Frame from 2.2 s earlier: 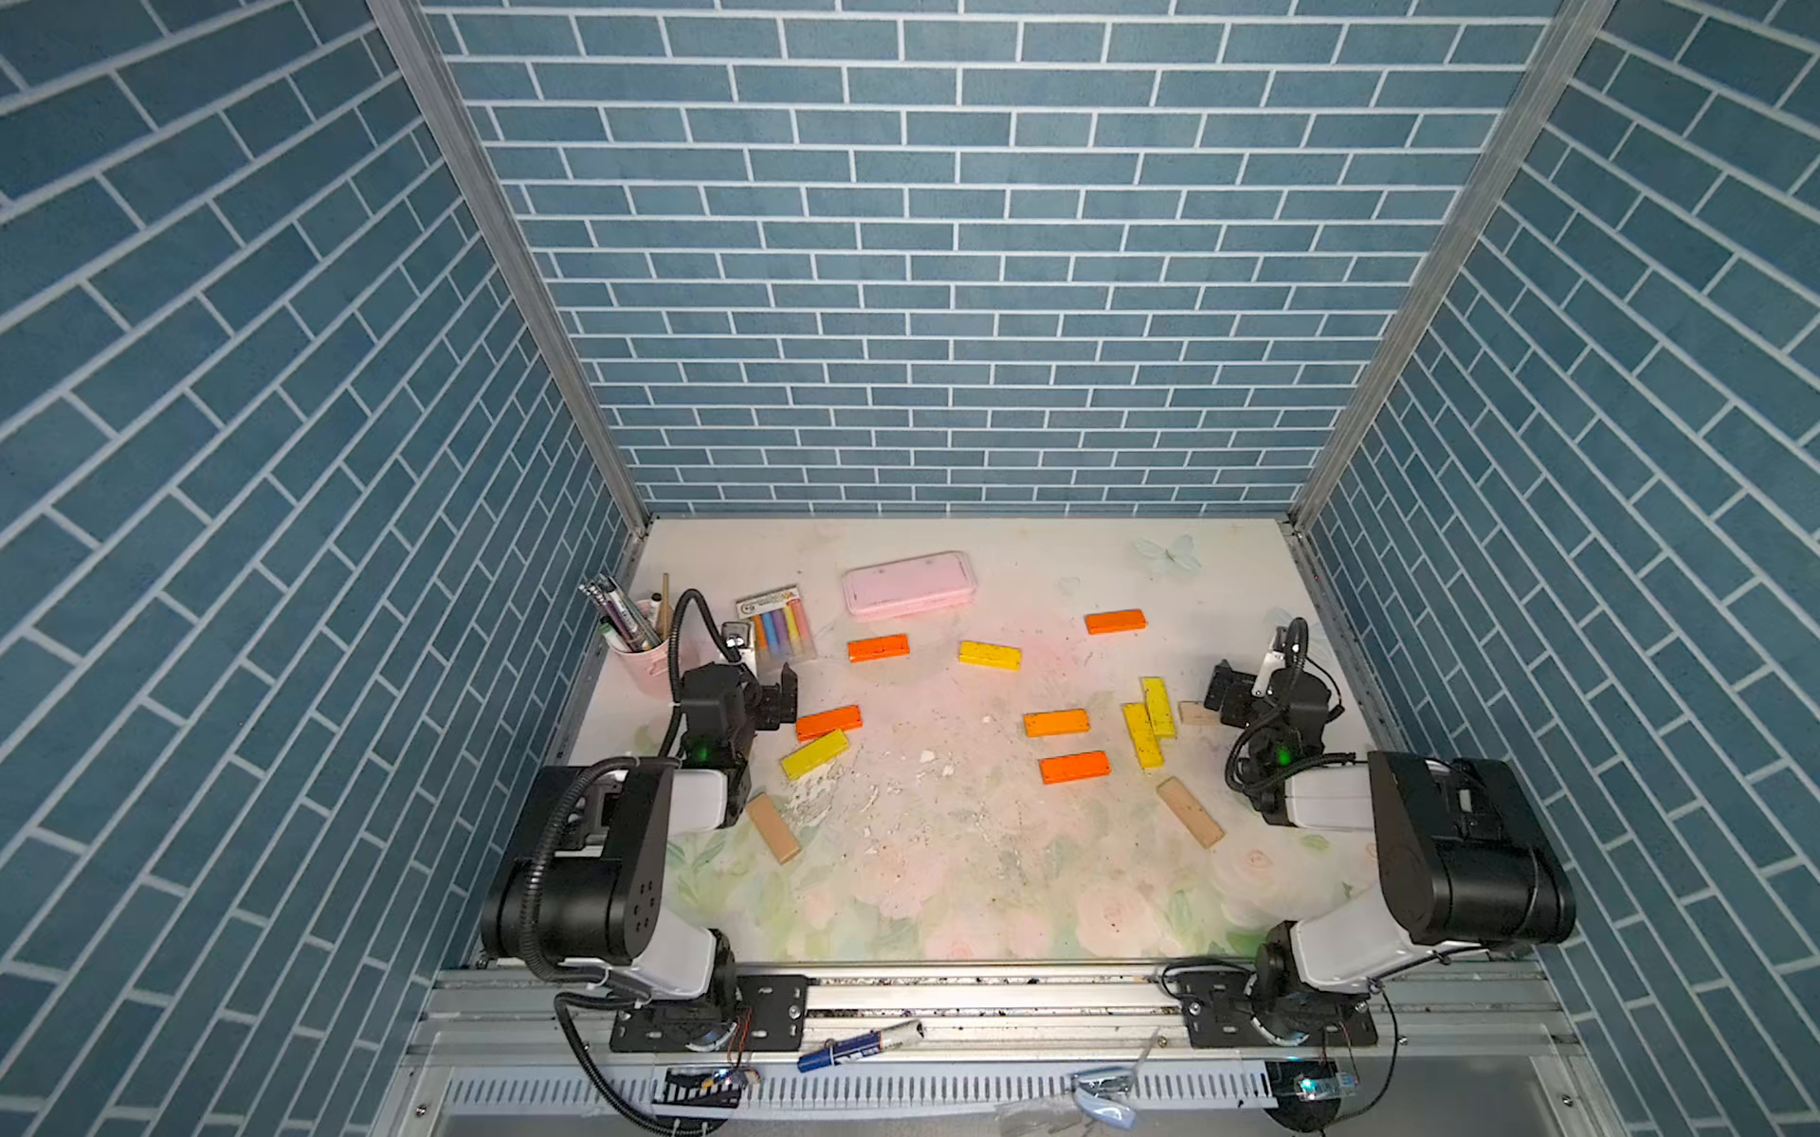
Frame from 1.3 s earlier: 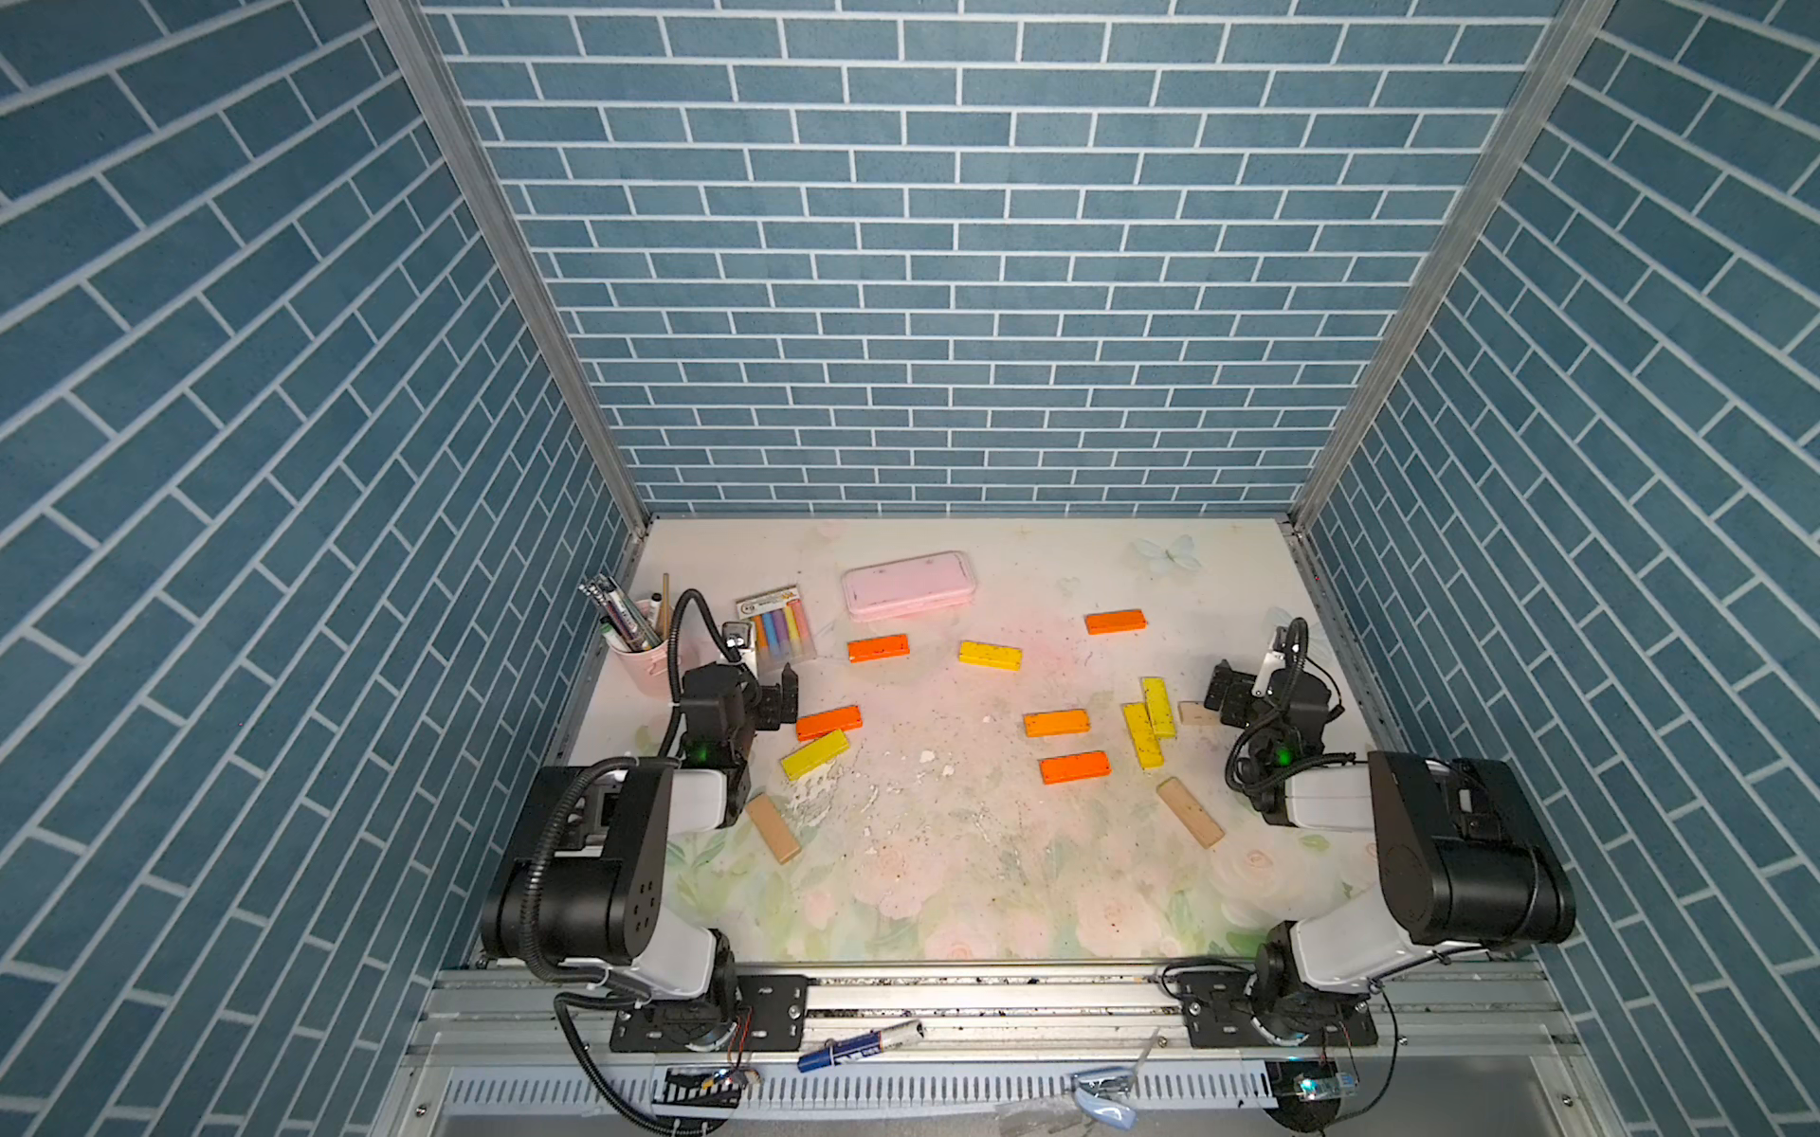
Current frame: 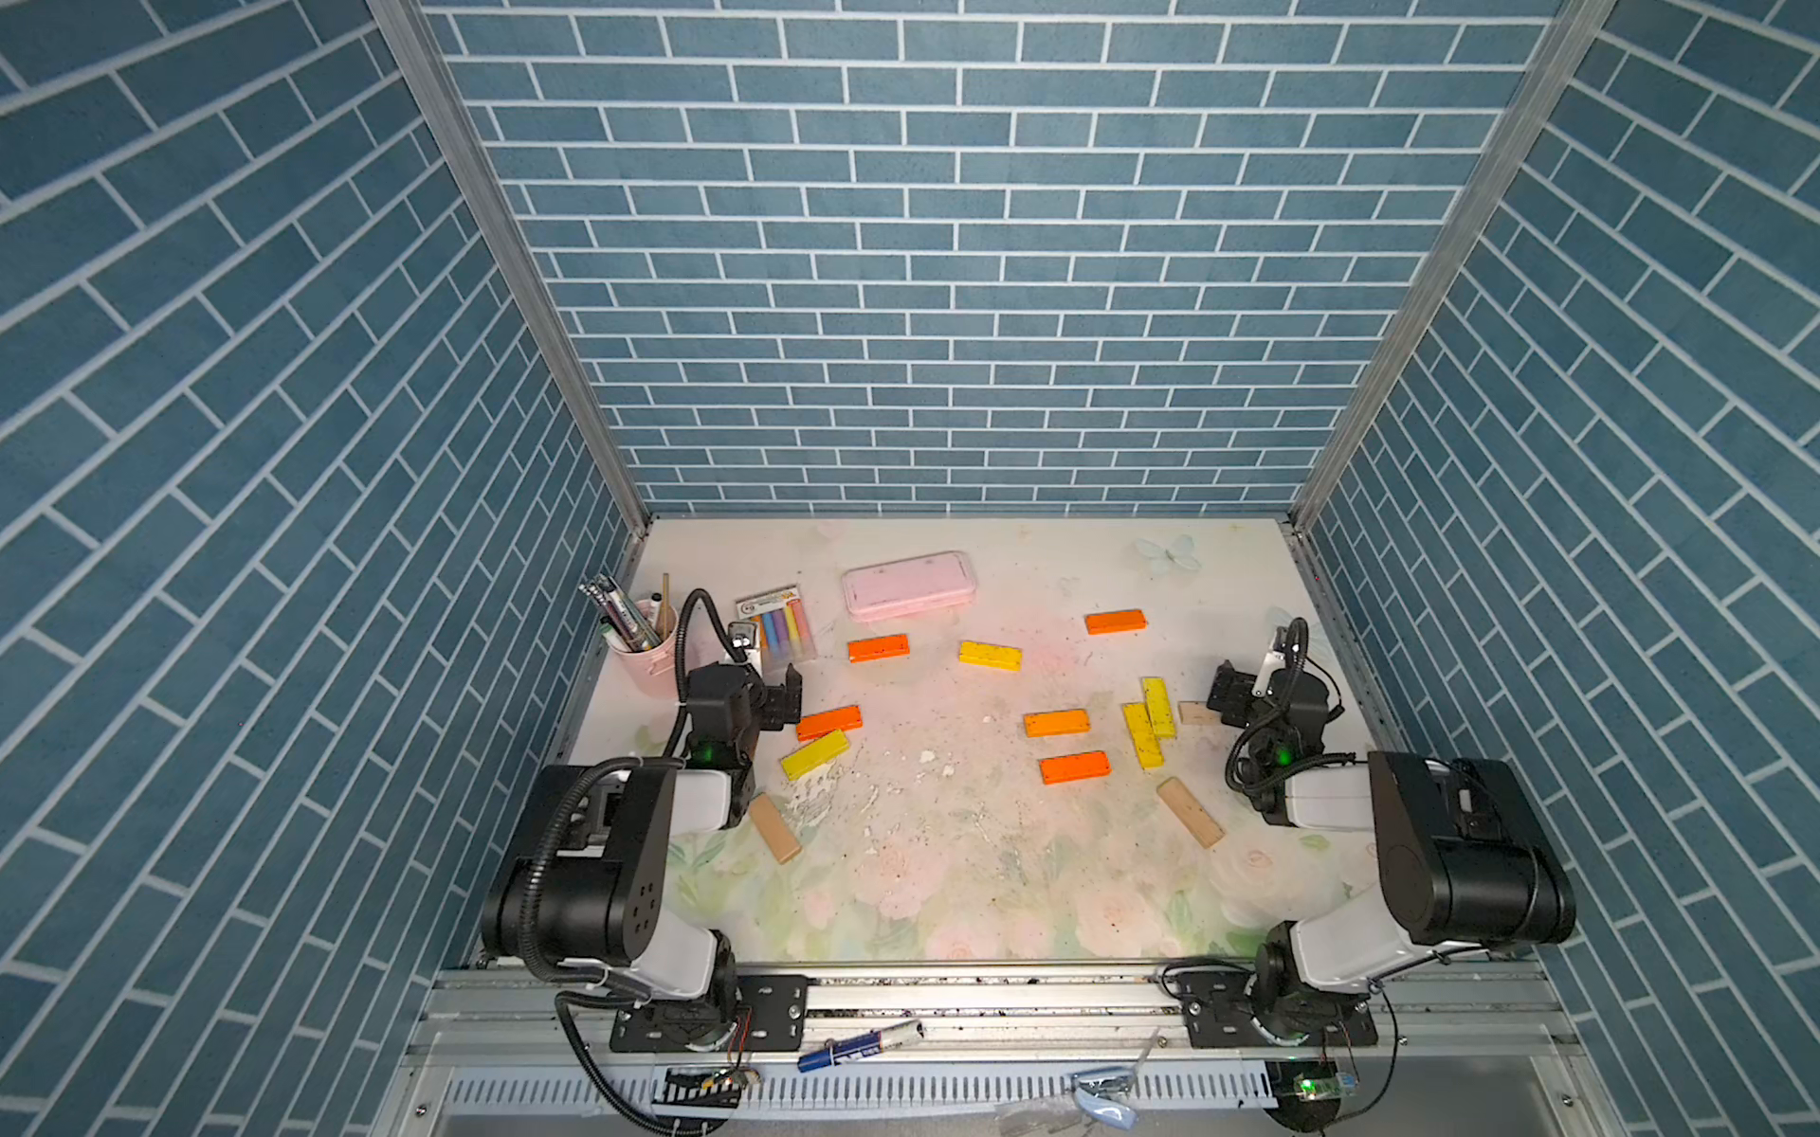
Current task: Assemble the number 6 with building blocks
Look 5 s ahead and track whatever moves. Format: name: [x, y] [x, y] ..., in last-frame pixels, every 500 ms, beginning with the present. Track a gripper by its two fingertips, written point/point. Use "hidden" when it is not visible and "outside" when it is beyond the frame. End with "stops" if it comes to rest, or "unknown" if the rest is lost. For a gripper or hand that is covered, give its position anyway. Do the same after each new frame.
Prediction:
left gripper: [739, 702]/[796, 702] [751, 696]/[808, 696] [765, 662]/[822, 662] [791, 631]/[846, 630] [828, 649]/[882, 653] [844, 654]/[898, 661] [851, 657]/[905, 665] stops
right gripper: [1209, 699]/[1257, 711] [1213, 696]/[1261, 710] [1221, 671]/[1268, 688] [1203, 636]/[1247, 655] [1142, 620]/[1183, 639] [1123, 608]/[1155, 637] [1111, 610]/[1137, 635] [1109, 622]/[1135, 631] [1117, 630]/[1143, 631] [1123, 634]/[1151, 632] [1129, 637]/[1160, 634]

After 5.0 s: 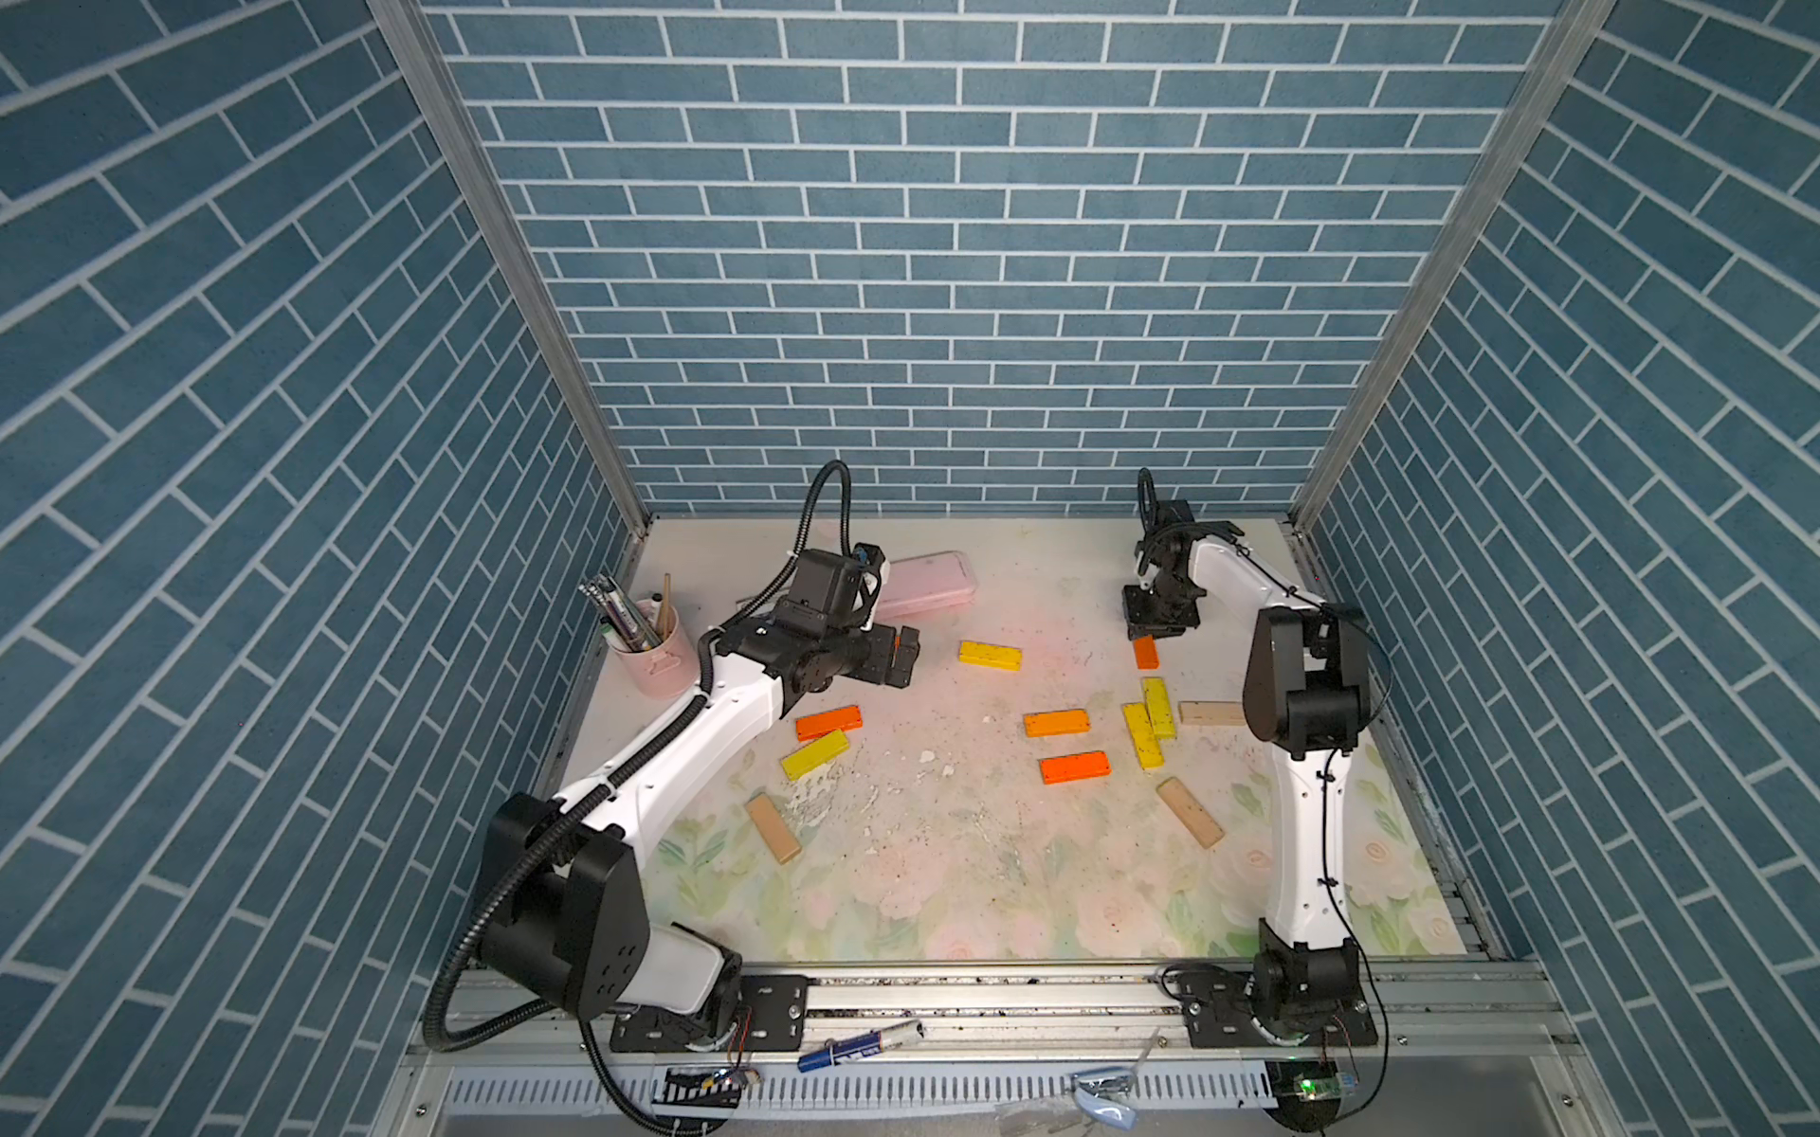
yellow block: [1157, 708] [1157, 708] [1157, 708] [1157, 708] [1157, 708] [1175, 686] [1212, 640] [1210, 633] [1198, 628] [1188, 623] [1180, 625]
right gripper: [1129, 637]/[1160, 634] [1149, 588]/[1197, 588] [1149, 699]/[1194, 702] [1139, 704]/[1182, 704] [1141, 703]/[1177, 703] [1166, 680]/[1189, 686] [1208, 629]/[1223, 647] [1211, 621]/[1217, 645] [1201, 616]/[1204, 642] [1191, 612]/[1194, 637] [1183, 614]/[1186, 637]

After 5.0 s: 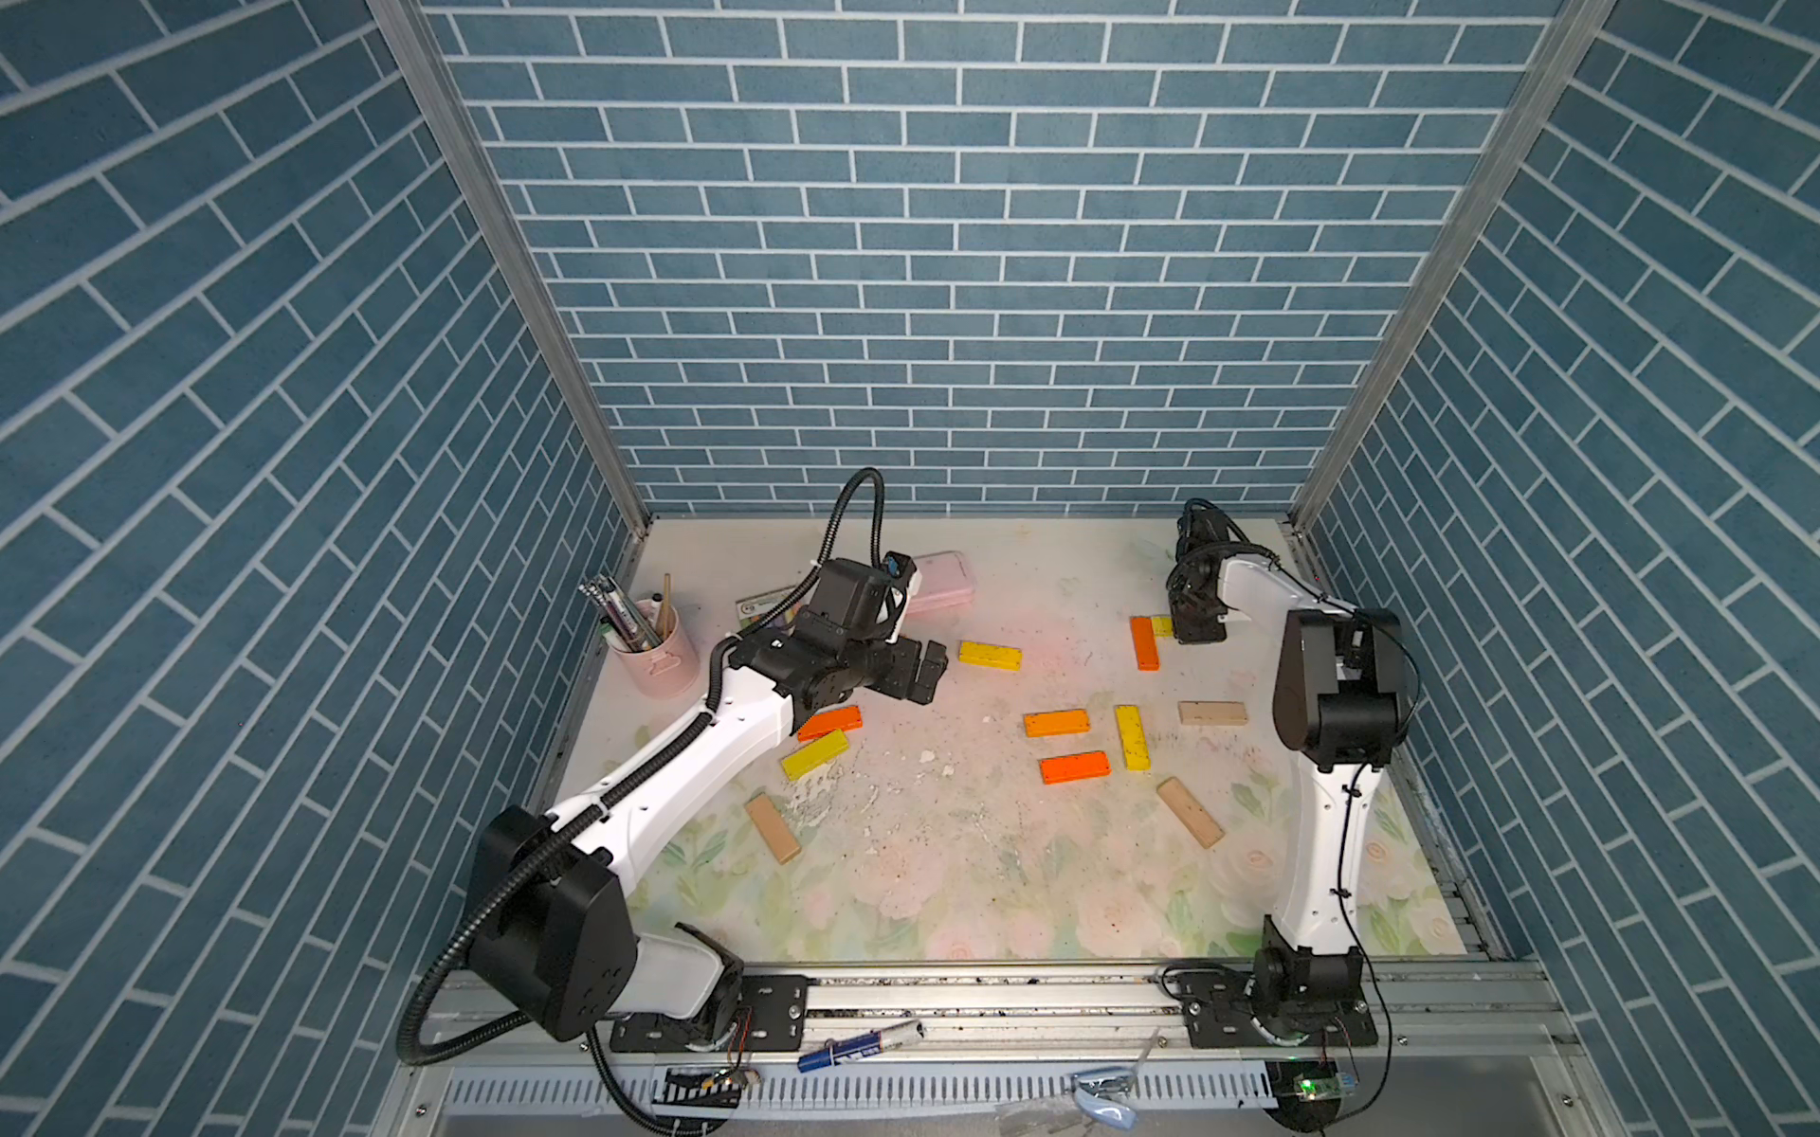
right gripper: [1183, 614]/[1186, 637] [1183, 609]/[1186, 637] [1185, 593]/[1195, 626] [1190, 624]/[1214, 662] [1189, 699]/[1220, 739] [1191, 698]/[1218, 735] [1200, 697]/[1219, 729] [1201, 695]/[1217, 721] [1190, 697]/[1209, 718] [1182, 699]/[1203, 718] [1175, 702]/[1199, 715]

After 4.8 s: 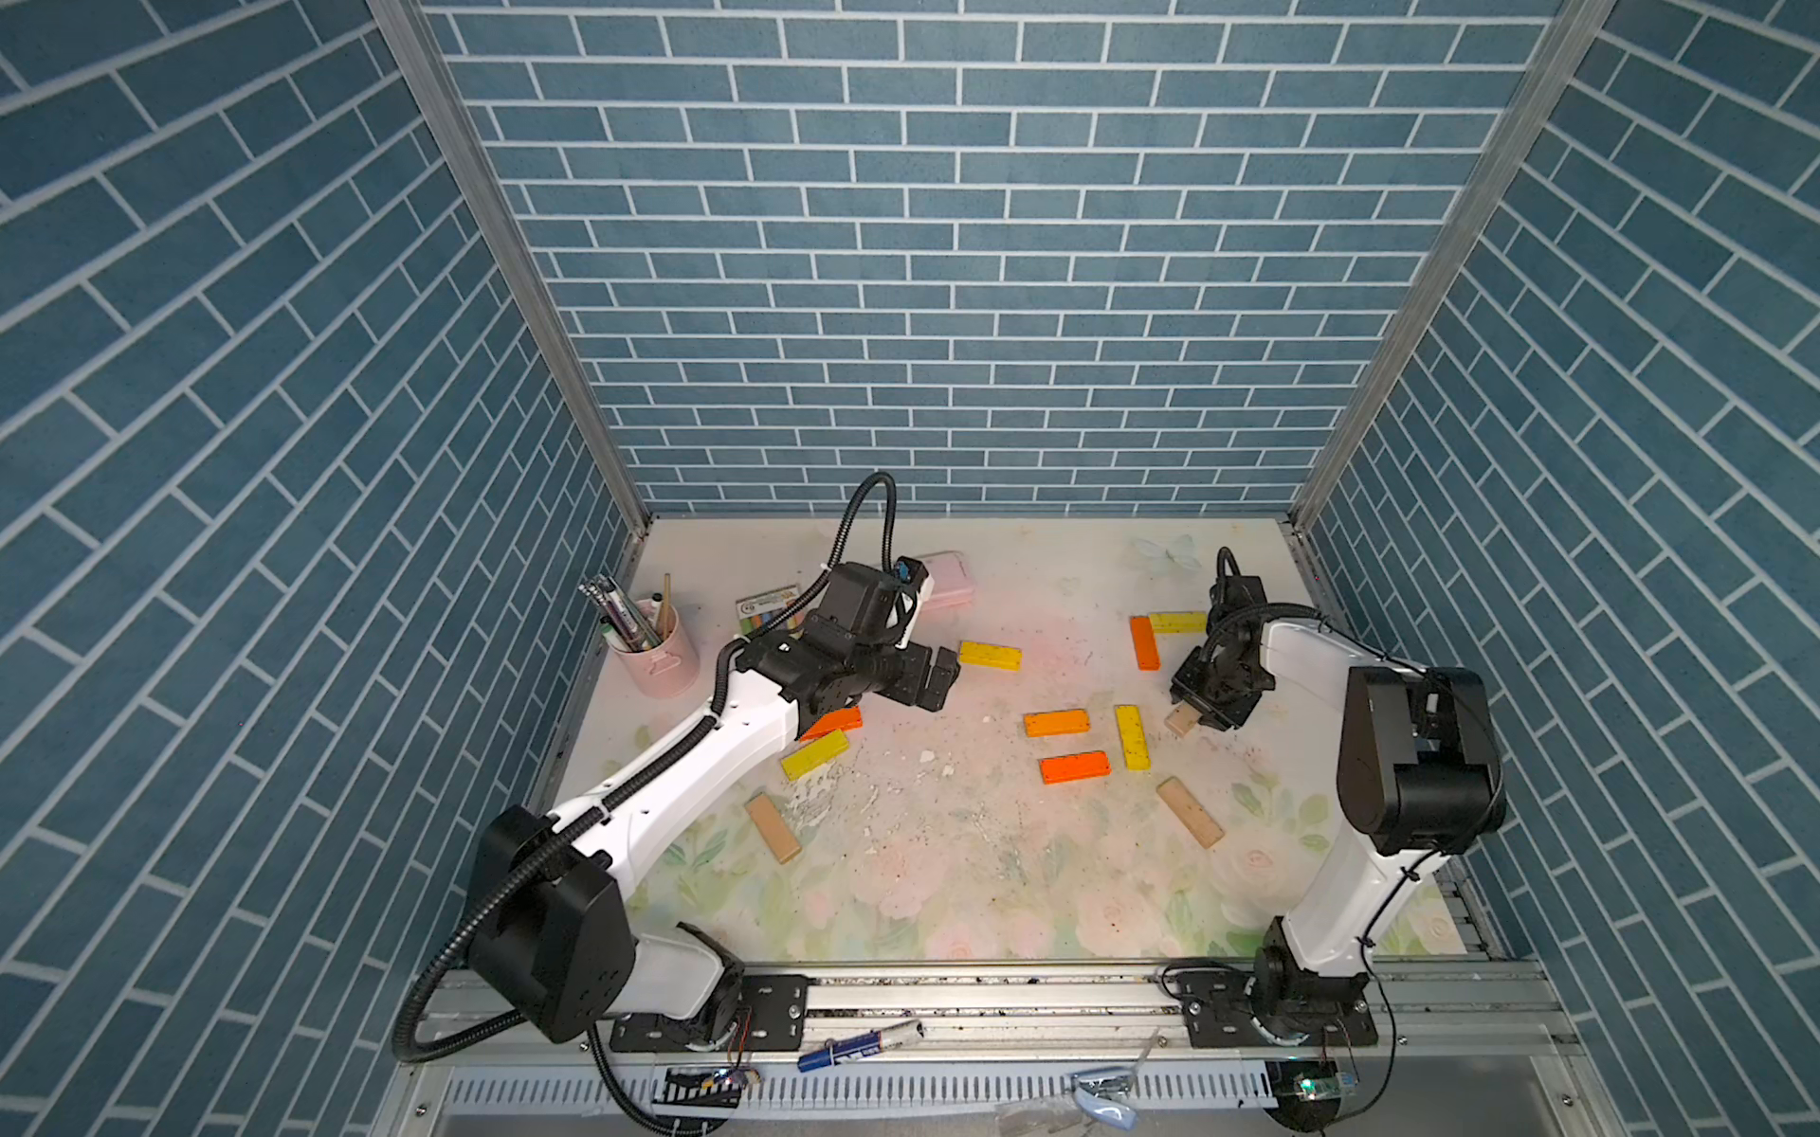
right gripper: [1177, 699]/[1200, 716] [1172, 705]/[1197, 713] [1149, 711]/[1174, 711] [1149, 708]/[1174, 706] [1147, 703]/[1172, 700] stops

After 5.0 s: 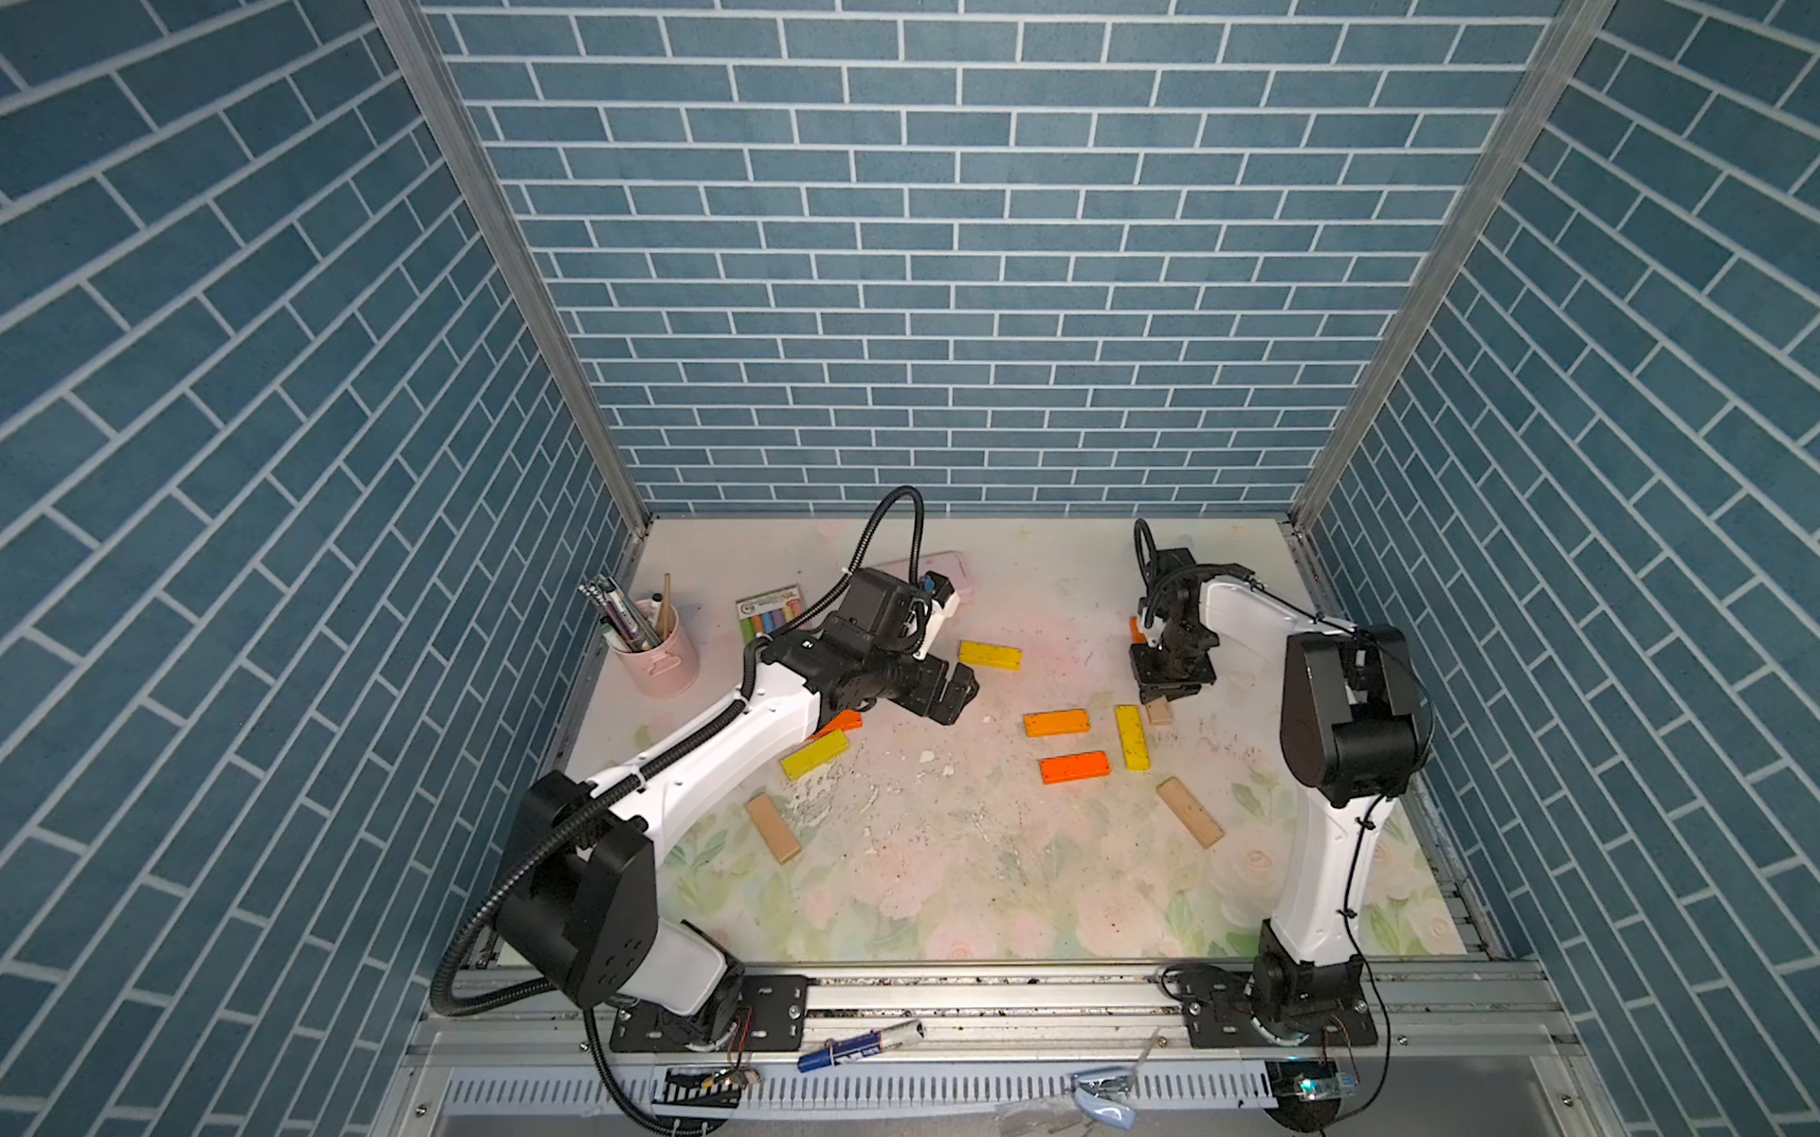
right gripper: [1143, 691]/[1169, 691] [1146, 693]/[1171, 691] [1144, 694]/[1169, 691] [1143, 694]/[1169, 691] [1143, 694]/[1169, 691] [1143, 694]/[1169, 691] [1143, 691]/[1169, 691] [1137, 688]/[1174, 685] [1149, 654]/[1194, 651] [1177, 759]/[1226, 765] [1139, 745]/[1188, 750]

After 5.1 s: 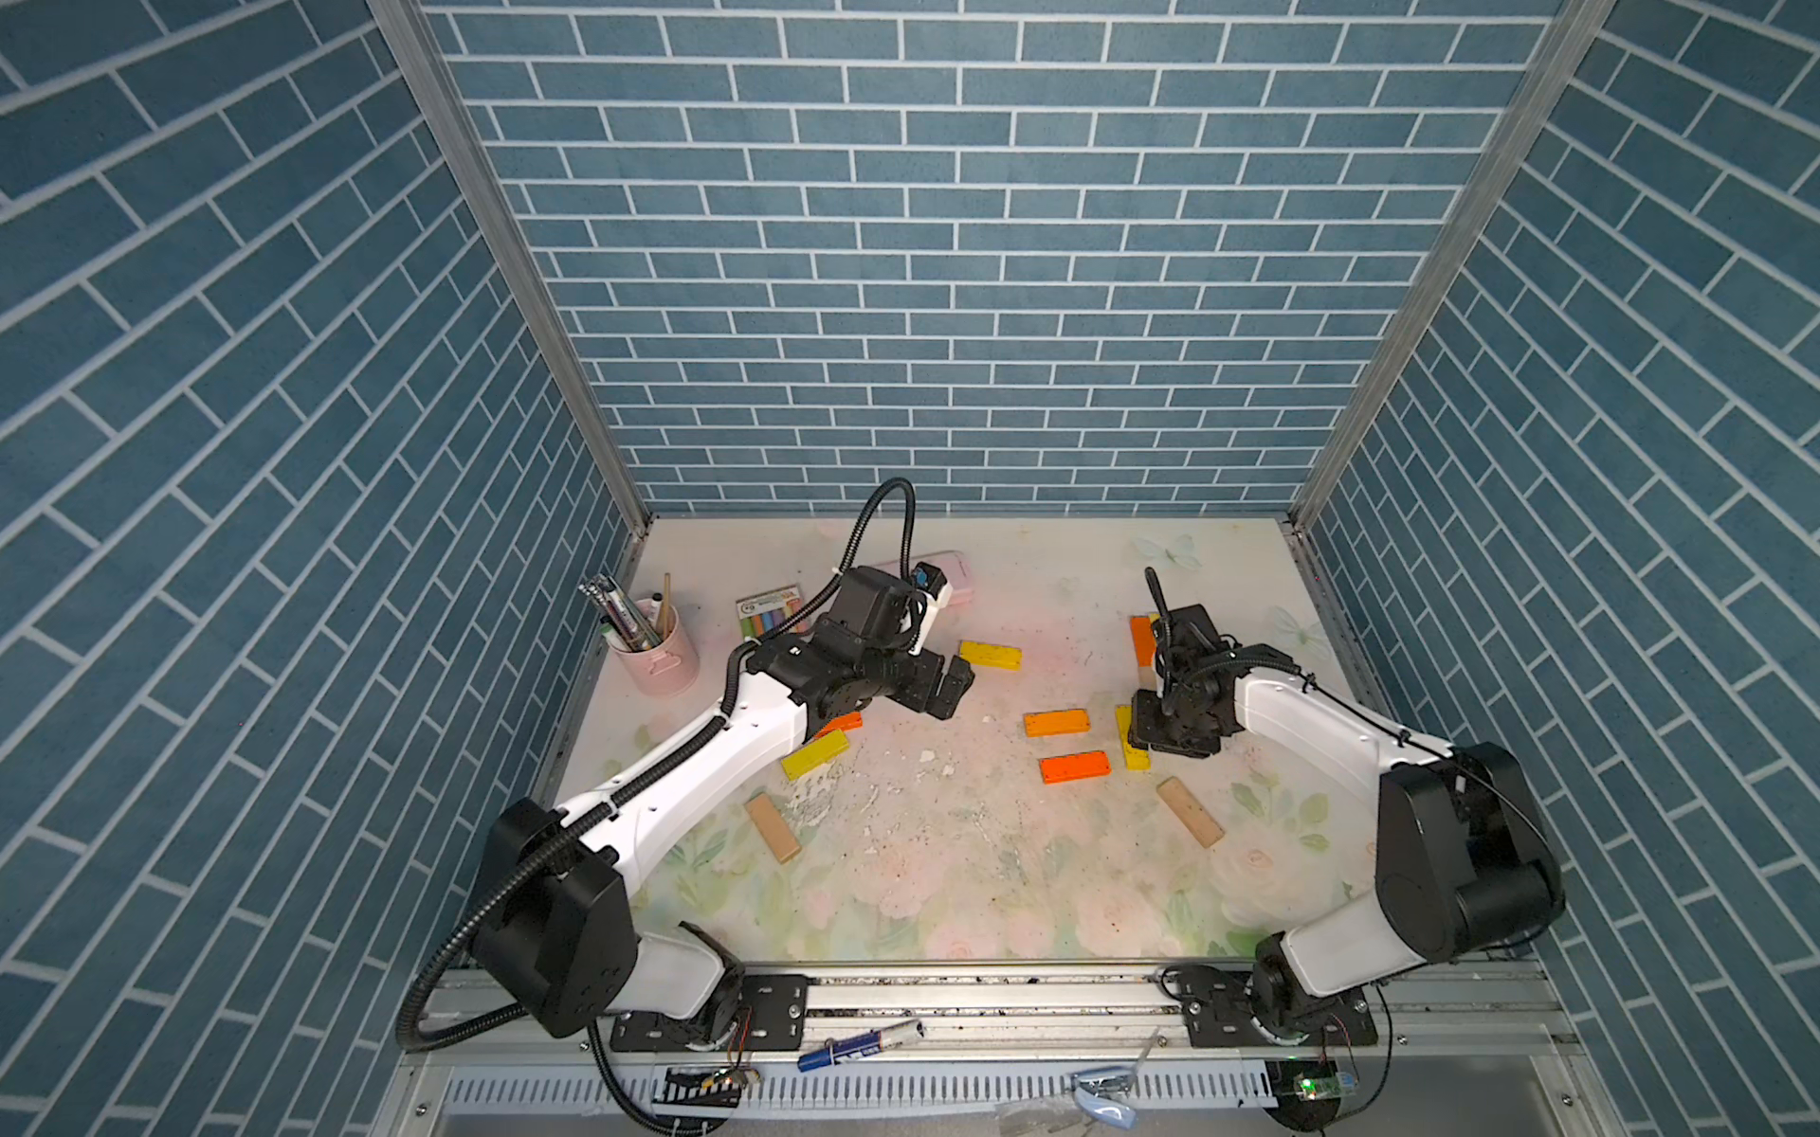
yellow block: [1132, 736] [1132, 736] [1129, 739] [1151, 675] [1183, 653] [1211, 675] [1214, 677] [1210, 674] [1206, 671] [1196, 668] [1192, 668]
right gripper: [1132, 742]/[1180, 748] [1118, 733]/[1160, 736] [1118, 736]/[1143, 736] [1141, 667]/[1165, 677] [1177, 641]/[1195, 661] [1210, 664]/[1221, 688] [1214, 666]/[1222, 691] [1210, 663]/[1217, 688] [1206, 660]/[1212, 686] stops

